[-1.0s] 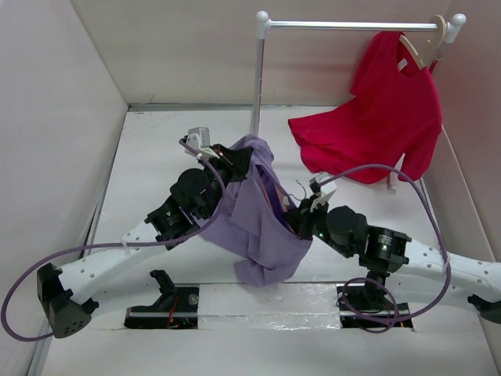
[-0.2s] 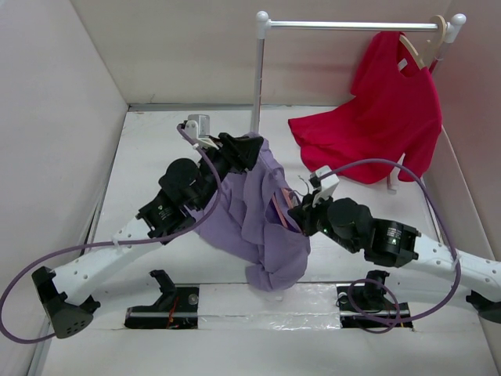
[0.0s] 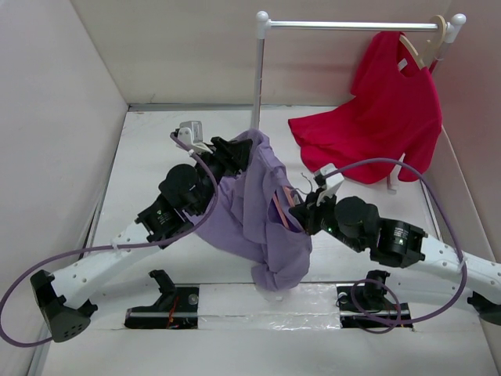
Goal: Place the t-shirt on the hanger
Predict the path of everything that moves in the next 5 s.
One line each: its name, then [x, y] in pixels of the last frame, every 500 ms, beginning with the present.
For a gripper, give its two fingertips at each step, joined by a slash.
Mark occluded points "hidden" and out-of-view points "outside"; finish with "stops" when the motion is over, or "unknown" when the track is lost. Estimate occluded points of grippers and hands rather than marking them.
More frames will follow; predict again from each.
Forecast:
purple t-shirt: [255, 212] [258, 214] [260, 215] [261, 215] [260, 213] [257, 210] [265, 209] [275, 206] [288, 181] [314, 133] [319, 147]
pink hanger: [283, 203] [288, 204] [292, 205] [293, 205] [290, 207] [286, 209] [287, 198] [291, 181] [313, 149] [350, 97] [345, 116]
robot's left gripper: [238, 140]/[247, 139] [236, 143]/[245, 142] [226, 134]/[241, 135] [232, 136]/[244, 140] [240, 135]/[240, 135] [212, 88]/[212, 88] [215, 123]/[221, 121] [264, 175]/[275, 179] [279, 174]/[283, 176] [254, 200]/[255, 200] [253, 206]/[255, 207]
robot's right gripper: [291, 205]/[291, 205] [293, 204]/[293, 204] [299, 204]/[299, 204] [300, 203]/[301, 203] [300, 204]/[300, 204] [294, 214]/[295, 214] [302, 204]/[303, 203] [303, 180]/[303, 180] [315, 169]/[315, 169] [355, 105]/[356, 105] [351, 122]/[351, 122]

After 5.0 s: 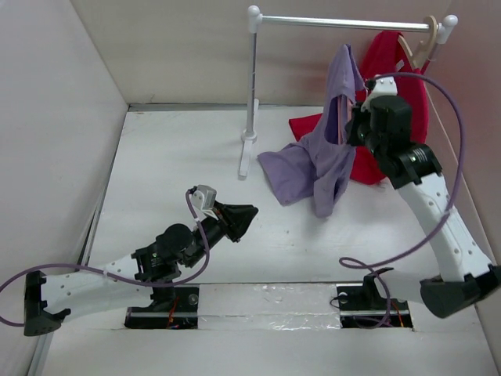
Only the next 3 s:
purple t-shirt: [319, 147] [324, 133] [333, 120] [343, 107] [349, 101] [349, 103] [350, 111]
pink hanger: [345, 116] [357, 85] [373, 66] [386, 50] [389, 48] [388, 53] [390, 58]
robot's left gripper: [253, 206]/[255, 207] [261, 209]/[263, 210] [263, 211]/[265, 213] [268, 215]/[270, 217] [269, 216]/[271, 217] [269, 216]/[272, 218] [269, 211]/[271, 212]
robot's right gripper: [351, 122]/[351, 122] [365, 91]/[365, 91] [377, 68]/[377, 68] [391, 53]/[392, 53] [390, 55]/[391, 55] [391, 57]/[393, 58] [392, 54]/[419, 64]

